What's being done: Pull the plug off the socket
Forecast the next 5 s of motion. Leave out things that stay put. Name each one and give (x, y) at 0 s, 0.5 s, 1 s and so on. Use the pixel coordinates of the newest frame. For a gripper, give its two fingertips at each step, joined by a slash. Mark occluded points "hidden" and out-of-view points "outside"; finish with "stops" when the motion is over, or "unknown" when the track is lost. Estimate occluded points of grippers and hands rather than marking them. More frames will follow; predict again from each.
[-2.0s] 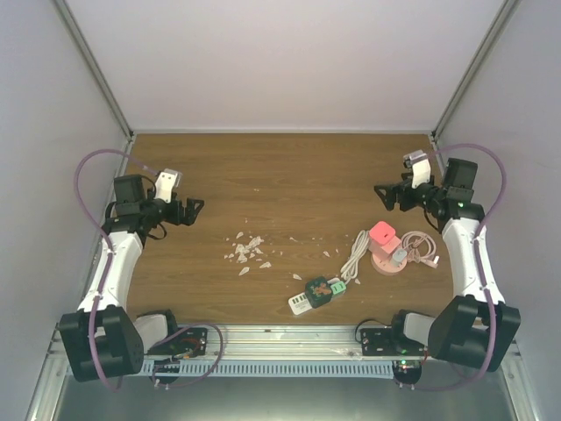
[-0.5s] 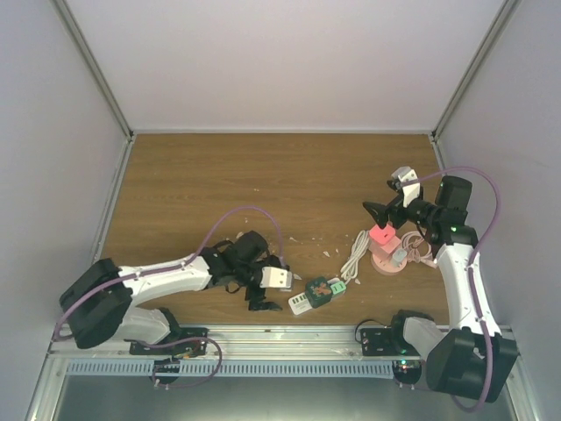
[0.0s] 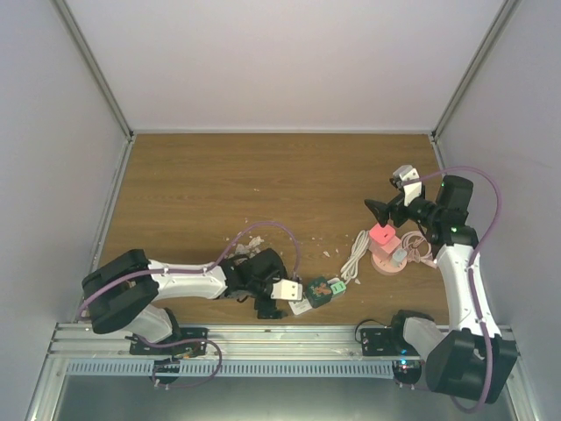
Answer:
white power strip: (316, 296) (316, 296) (317, 296) (317, 294) (316, 286) (311, 275) (309, 272) (302, 265) (295, 259) (280, 251) (261, 249)
dark green cube adapter: (318, 291) (318, 291) (318, 290) (318, 287) (317, 279) (313, 268) (310, 265) (303, 257) (296, 250) (281, 242) (261, 240)
small mint green plug: (337, 288) (337, 288) (337, 287) (337, 287) (336, 283) (330, 276) (328, 273) (321, 264) (315, 256) (300, 246) (279, 243)
robot's left gripper: (288, 282)/(286, 315) (294, 288)/(292, 322) (296, 291)/(295, 322) (294, 280)/(296, 308) (288, 272)/(291, 291) (272, 250)/(276, 266) (286, 244)/(284, 272) (296, 257)/(293, 279) (288, 253)/(288, 268) (261, 240)/(263, 254) (238, 240)/(240, 255)
robot's right gripper: (365, 201)/(390, 181) (366, 201)/(391, 182) (366, 202)/(391, 182) (366, 202)/(391, 182) (366, 202)/(391, 183) (365, 203)/(390, 183) (365, 204)/(389, 184) (364, 204)/(388, 184) (364, 205)/(387, 184) (362, 207)/(384, 186) (347, 215)/(364, 192)

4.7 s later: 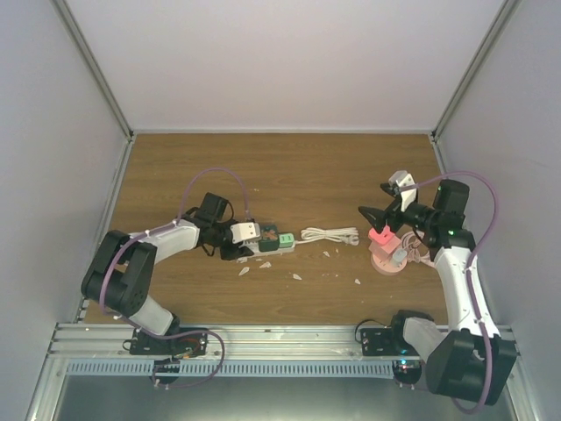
white power strip: (267, 247) (255, 250) stops
dark green cube adapter: (267, 238) (256, 241) (255, 241) (255, 241) (255, 241) (255, 241) (255, 242) (252, 243) (250, 241) (234, 221) (197, 183)
small mint green plug: (286, 240) (274, 246) (273, 245) (273, 245) stops
robot's left gripper: (249, 239)/(252, 253) (238, 240)/(238, 255) (241, 226)/(244, 255) (244, 223)/(247, 251) (249, 226)/(252, 252) (254, 229)/(257, 254) (254, 232)/(256, 249) (252, 232)/(255, 250) (250, 230)/(254, 249) (235, 213)/(240, 230) (190, 170)/(201, 183)
robot's right gripper: (359, 209)/(380, 187) (331, 224)/(343, 198) (294, 240)/(297, 211) (273, 254)/(272, 233) (269, 251)/(269, 237) (269, 250)/(268, 241) stops

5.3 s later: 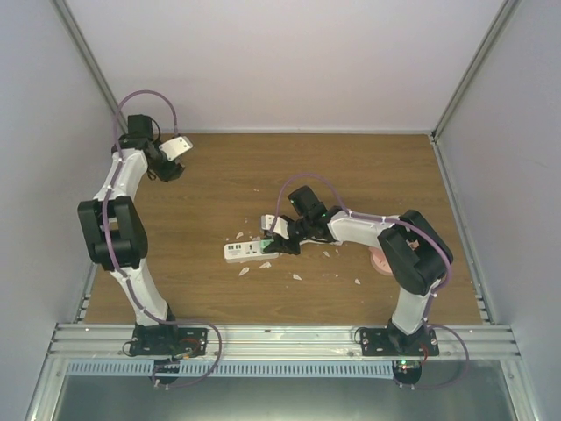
small mint green plug: (268, 246) (268, 246) (268, 246) (268, 246) (268, 246) (268, 246) (268, 246) (269, 245) (270, 243) (277, 229) (285, 201)
robot's left gripper: (169, 157)/(180, 171) (157, 164)/(165, 180) (157, 160)/(164, 181) (162, 155)/(173, 178) (205, 179)/(216, 200) (243, 226)/(251, 243) (246, 238)/(254, 254) (248, 237)/(256, 252) (249, 237)/(256, 251) (242, 221)/(251, 236) (239, 181)/(253, 205)
robot's right gripper: (265, 250)/(265, 242) (265, 250)/(265, 242) (265, 250)/(265, 242) (265, 250)/(265, 242) (265, 250)/(265, 242) (265, 250)/(265, 242) (266, 250)/(265, 242) (266, 249)/(266, 241) (266, 247)/(266, 239) (274, 233)/(274, 225) (282, 202)/(285, 196)

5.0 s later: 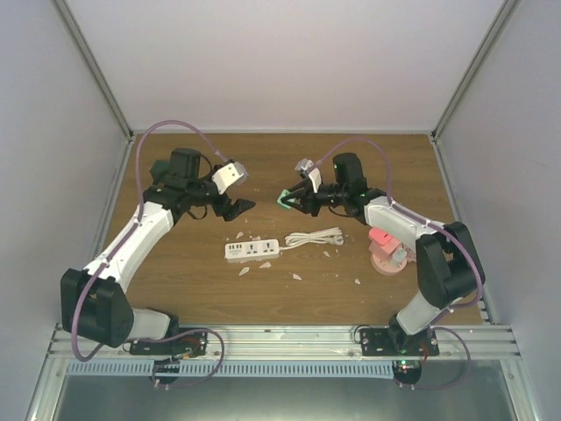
small mint green plug: (286, 199) (288, 194) (289, 194) (291, 193) (259, 188) (219, 181) (175, 188) (155, 196) (155, 198) (155, 199) hidden
robot's left gripper: (241, 180)/(255, 205) (272, 189)/(284, 215) (281, 187)/(292, 207) (285, 191)/(292, 202) (271, 191)/(279, 201) (222, 180)/(232, 187) (160, 192)/(172, 195) (148, 201)/(160, 203) (148, 202)/(160, 204) (145, 203)/(166, 207) (156, 189)/(182, 201)
robot's right gripper: (282, 200)/(285, 195) (285, 192)/(289, 190) (286, 191)/(290, 191) (287, 189)/(291, 190) (285, 190)/(299, 189) (288, 191)/(303, 181) (288, 196)/(301, 182) (287, 201)/(299, 184) stops

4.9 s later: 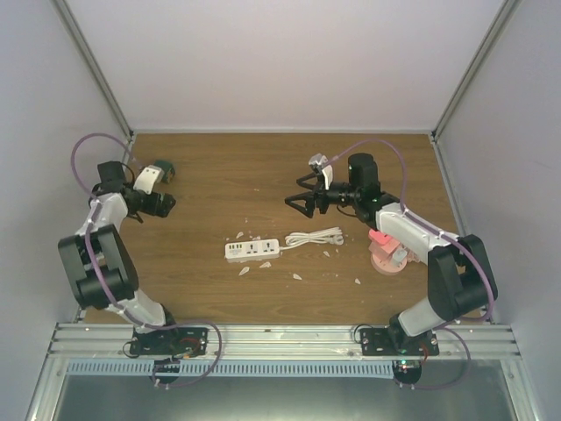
white power strip: (252, 251) (252, 251) (252, 251) (252, 251) (259, 245) (276, 232) (295, 218) (316, 203) (335, 190) stops
robot's left gripper: (148, 194)/(175, 202) (171, 201)/(196, 215) (179, 206)/(202, 221) stops
robot's right gripper: (286, 201)/(297, 182) (289, 216)/(297, 191) (296, 233)/(298, 207) (299, 252)/(296, 231) (302, 241)/(301, 233) (313, 222)/(312, 215) (335, 201)/(335, 195) (366, 191)/(367, 186) (380, 194)/(385, 178) (375, 182)/(388, 157) (402, 220)/(417, 195)

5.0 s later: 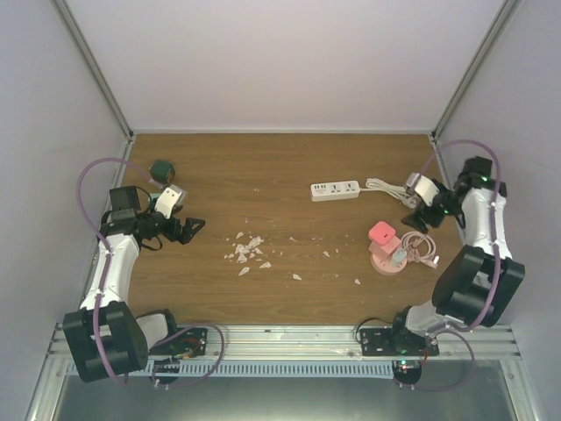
round pink socket with adapters: (388, 250) (388, 250) (388, 250) (383, 247) (374, 241) (360, 238) (331, 248) (300, 261) (293, 260) (288, 260) (288, 260)
robot's left gripper: (182, 207)/(204, 222) (182, 207)/(204, 222) (183, 207)/(205, 223) (183, 208)/(205, 224) (184, 209)/(205, 224) (184, 210)/(205, 224) (185, 210)/(206, 225) (181, 204)/(204, 221) (171, 186)/(197, 204) (198, 191)/(220, 211) (250, 218)/(263, 238)
robot's right gripper: (402, 221)/(418, 195) (417, 262)/(429, 239) (410, 272)/(420, 249) (401, 268)/(409, 244) (386, 265)/(390, 239) (372, 262)/(372, 234) (346, 268)/(339, 240) (317, 278)/(305, 251) (309, 271)/(298, 243) (326, 275)/(318, 245) (320, 257)/(321, 224)

